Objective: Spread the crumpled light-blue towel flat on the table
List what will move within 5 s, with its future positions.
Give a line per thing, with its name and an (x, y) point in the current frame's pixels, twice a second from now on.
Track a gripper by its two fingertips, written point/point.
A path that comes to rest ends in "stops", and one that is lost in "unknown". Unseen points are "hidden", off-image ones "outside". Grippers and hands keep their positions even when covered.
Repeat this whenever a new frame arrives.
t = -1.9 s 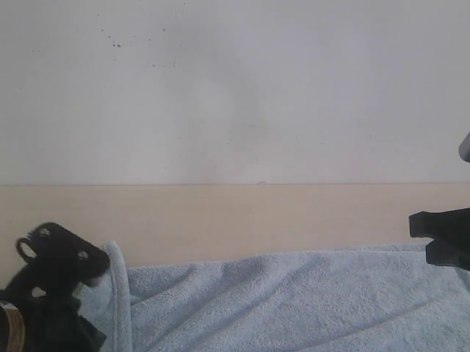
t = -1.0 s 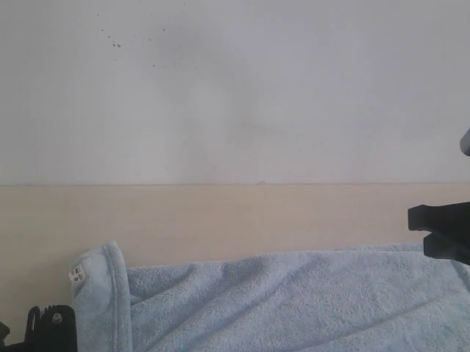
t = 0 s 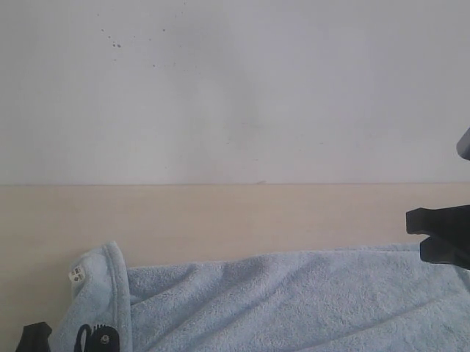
light-blue towel: (279, 305) (279, 305) (272, 307) (251, 308) (250, 309) (242, 310) (236, 311) stops
left gripper: (103, 351)/(38, 327) outside outside outside outside outside outside outside (120, 283)/(106, 242) (122, 273)/(102, 248) (96, 296)/(63, 288)
right gripper: (407, 223)/(421, 252) (406, 223)/(420, 252) (406, 218)/(419, 248) (407, 210)/(420, 240) (402, 229)/(413, 258) (402, 230)/(411, 259) (402, 230)/(410, 259) (401, 227)/(409, 258) (402, 222)/(412, 249) (393, 231)/(407, 260) (387, 246)/(401, 275)

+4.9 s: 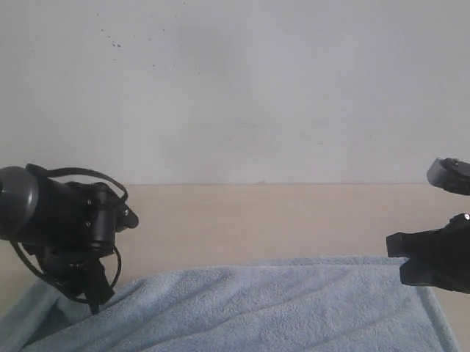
light-blue towel: (236, 311) (230, 310) (225, 309) (222, 307) (222, 307) (222, 307) (222, 307) (232, 305) (252, 301) (264, 299) (259, 299)
left gripper: (104, 299)/(68, 290) (61, 283)/(44, 278) (27, 274)/(22, 273) (43, 282)/(37, 279) (112, 293)/(103, 287) (160, 287)/(152, 281) (177, 278)/(169, 274) (175, 247)/(169, 244) (172, 218)/(167, 214) (164, 269)/(159, 264) (103, 276)/(98, 273)
right gripper: (387, 246)/(401, 275) (387, 244)/(400, 273) (386, 243)/(399, 271) (387, 244)/(404, 269) (377, 249)/(401, 269) (366, 253)/(392, 269) (361, 254)/(388, 268) (364, 249)/(381, 258) (394, 232)/(404, 246) (391, 180)/(396, 211) (366, 184)/(361, 226)

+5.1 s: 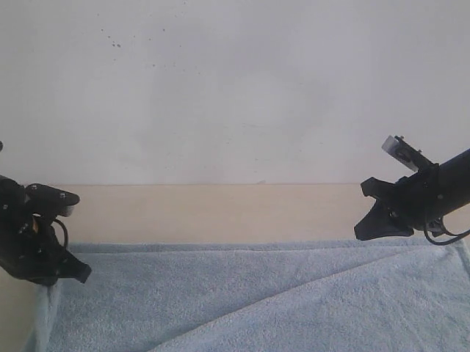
left gripper: (88, 275)/(84, 271) (100, 241)/(95, 237) (85, 288)/(81, 283) (93, 302)/(87, 296) (81, 310)/(76, 304) (63, 319)/(58, 314) (62, 351)/(57, 349) outside outside outside (59, 308)/(52, 296)
right gripper: (363, 188)/(356, 232) (365, 198)/(360, 246) (366, 209)/(362, 261) (362, 225)/(362, 275) (354, 233)/(354, 282) (344, 237)/(345, 288) (337, 240)/(338, 291) (326, 244)/(328, 294) (338, 256)/(340, 301) (402, 314)/(412, 332) (441, 348)/(455, 351)

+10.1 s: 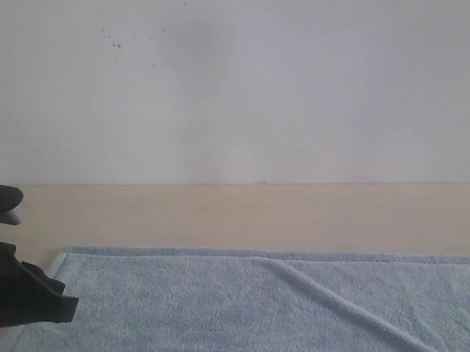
left gripper: (76, 311)/(64, 290) (80, 298)/(68, 283) (83, 288)/(70, 274) (83, 289)/(70, 274) (77, 272)/(67, 252) (56, 196)/(51, 164) outside outside outside outside outside
right gripper: outside (450, 210)/(469, 233) (438, 251)/(462, 264) (429, 256)/(438, 259) (432, 230)/(442, 237) (459, 142)/(469, 165) outside outside outside outside outside

